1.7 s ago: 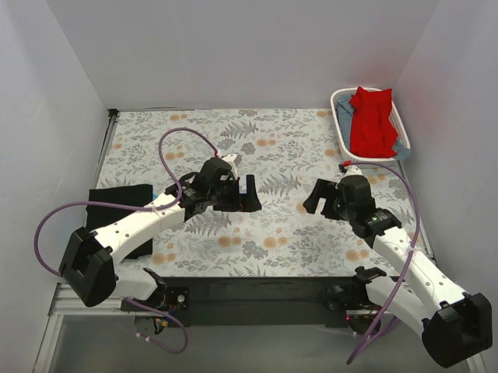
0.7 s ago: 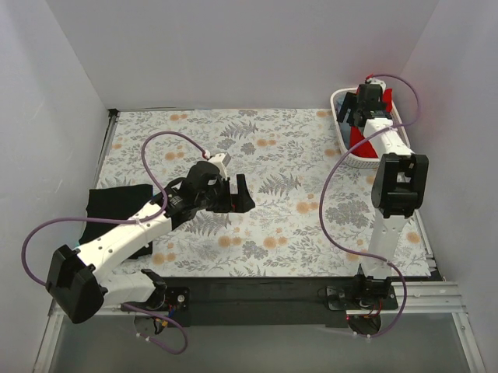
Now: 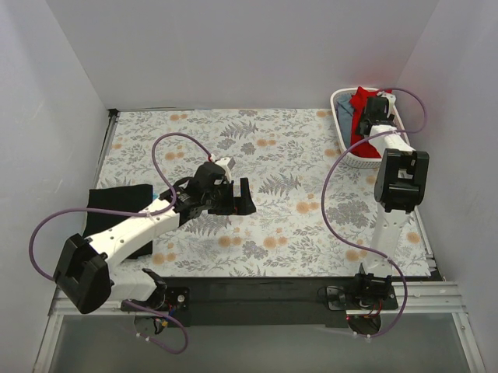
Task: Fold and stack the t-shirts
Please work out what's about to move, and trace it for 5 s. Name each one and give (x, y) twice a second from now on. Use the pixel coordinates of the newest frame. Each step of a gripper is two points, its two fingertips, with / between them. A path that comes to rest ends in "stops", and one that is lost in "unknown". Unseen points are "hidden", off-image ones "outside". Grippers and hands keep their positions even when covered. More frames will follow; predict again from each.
red t-shirt: (372, 124) (371, 124) (369, 118) (336, 134) (289, 167) (289, 183) (289, 186) (284, 185) (259, 174) (261, 155) (276, 137)
robot's left gripper: (230, 209)/(256, 209) (230, 209)/(255, 209) (230, 209)/(255, 207) (228, 208)/(252, 205) (219, 209)/(242, 201) (225, 200)/(241, 190) (236, 189)/(240, 187) (228, 184)/(229, 183) (185, 148)/(187, 146) (178, 129)/(179, 128) (171, 103)/(172, 101)
robot's right gripper: (365, 133)/(378, 137) (375, 127)/(375, 127) (389, 86)/(389, 86) (326, 79)/(326, 79) (317, 161)/(336, 164) (317, 205)/(335, 208) (318, 224)/(336, 228) (326, 221)/(326, 221) (341, 161)/(341, 161) (344, 137)/(344, 137) (358, 106)/(358, 106)

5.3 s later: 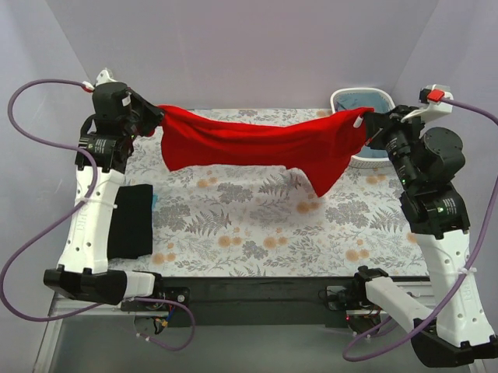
red t-shirt: (266, 145) (268, 166) (263, 185) (262, 186) (261, 186) (261, 186) (261, 186) (261, 186) (261, 185) (261, 170) (268, 151)
robot's left gripper: (161, 111)/(162, 109) (158, 101)/(160, 99) (183, 155)/(195, 142) (166, 204)/(172, 196) (169, 218)/(175, 210) (168, 224)/(174, 215) (170, 218)/(171, 216) (170, 209)/(171, 208) (172, 203)/(173, 201) (166, 157)/(167, 155) (127, 101)/(128, 99)
robot's right gripper: (367, 111)/(367, 111) (359, 90)/(359, 90) (311, 138)/(327, 142) (322, 202)/(337, 206) (322, 206)/(337, 210) (322, 208)/(337, 213) (320, 215)/(335, 219) (324, 224)/(338, 229) (329, 230)/(329, 230) (340, 159)/(340, 159) (395, 102)/(395, 102)

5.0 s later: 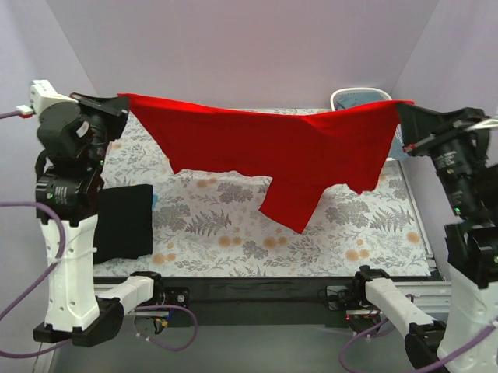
red t-shirt: (268, 149) (261, 172) (259, 142) (257, 111) (262, 140) (264, 169) (263, 175) (263, 170) (263, 165) stops
robot's left gripper: (123, 98)/(124, 96) (142, 81)/(143, 79) (159, 51)/(160, 50) (144, 69)/(145, 67) (176, 179)/(177, 178) (168, 207)/(168, 205) (165, 212)/(166, 211) (169, 191)/(170, 190) (171, 182)/(172, 180) (174, 172)/(175, 171) (176, 169)/(176, 168)
robot's right gripper: (401, 100)/(401, 100) (373, 76)/(373, 76) (331, 44)/(331, 44) (342, 74)/(342, 74) (325, 184)/(325, 184) (328, 221)/(328, 221) (328, 228)/(328, 228) (326, 200)/(326, 200) (322, 186)/(322, 186) (324, 180)/(324, 180) (325, 180)/(325, 180)

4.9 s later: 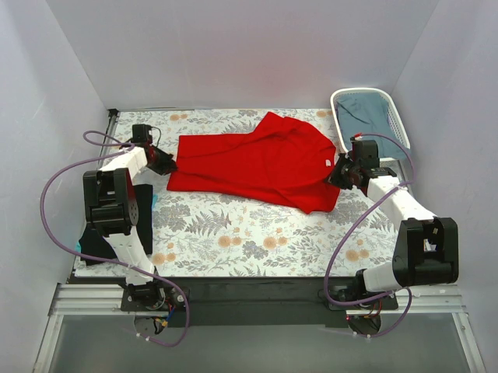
robot's left gripper: (176, 169)/(176, 167) (176, 168)/(177, 167) (177, 170)/(178, 169) (177, 170)/(178, 169) (177, 170)/(178, 169) (177, 170)/(178, 168) (177, 169)/(179, 166) (162, 177)/(170, 164) (168, 194)/(175, 184) (171, 189)/(175, 183) (173, 187)/(174, 186)
robot's right gripper: (325, 180)/(325, 180) (326, 179)/(326, 179) (324, 173)/(324, 173) (322, 173)/(322, 173) (321, 166)/(321, 166) (321, 163)/(321, 163) (320, 162)/(320, 162) (318, 157)/(331, 162) (323, 190)/(334, 194) (326, 198)/(336, 202) (327, 202)/(335, 206)

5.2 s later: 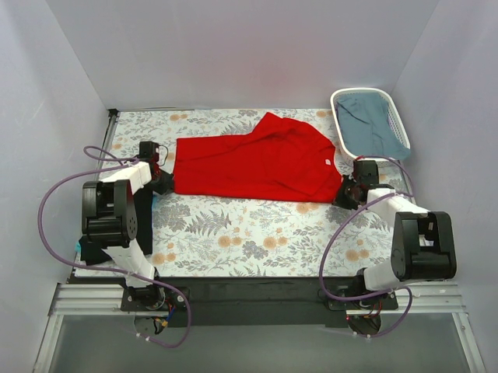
red t-shirt: (262, 162) (260, 166) (259, 167) (262, 173) (264, 178) (266, 186) stops
robot's left gripper: (171, 191)/(172, 190) (167, 195)/(168, 194) (167, 197)/(168, 195) (168, 197)/(169, 195) (168, 199)/(169, 198) (168, 218)/(169, 216) (162, 214)/(171, 199) (191, 195)/(204, 184) (206, 196)/(218, 187) stops
robot's right gripper: (334, 203)/(334, 203) (338, 202)/(345, 206) (328, 201)/(337, 206) (329, 196)/(336, 200) (343, 199)/(343, 199) (345, 223)/(345, 223) (337, 207)/(348, 212) (319, 213)/(329, 217) (318, 216)/(327, 219) (320, 216)/(320, 216) (312, 194)/(312, 194)

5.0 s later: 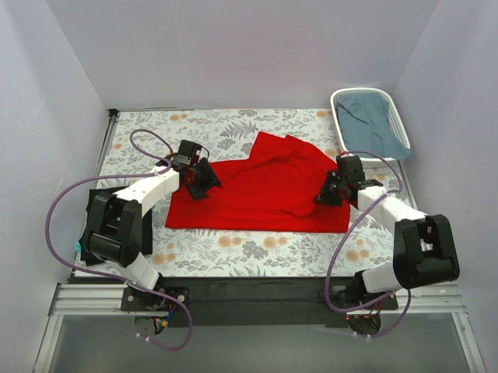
robot's left gripper: (209, 196)/(221, 187) (211, 196)/(224, 187) (212, 196)/(224, 188) (194, 194)/(201, 188) (180, 199)/(184, 195) (174, 199)/(177, 194) (175, 198)/(179, 194) (175, 197)/(176, 196) (172, 197)/(173, 196) (168, 200)/(169, 199) (168, 201)/(169, 199)
robot's right gripper: (314, 200)/(314, 200) (296, 180)/(296, 180) (292, 175)/(292, 175) (293, 172)/(293, 172) (292, 173)/(292, 173) (293, 173)/(293, 173) (292, 173)/(292, 173) (293, 170)/(293, 170) (296, 168)/(296, 168) (298, 167)/(298, 167) (303, 163)/(303, 163)

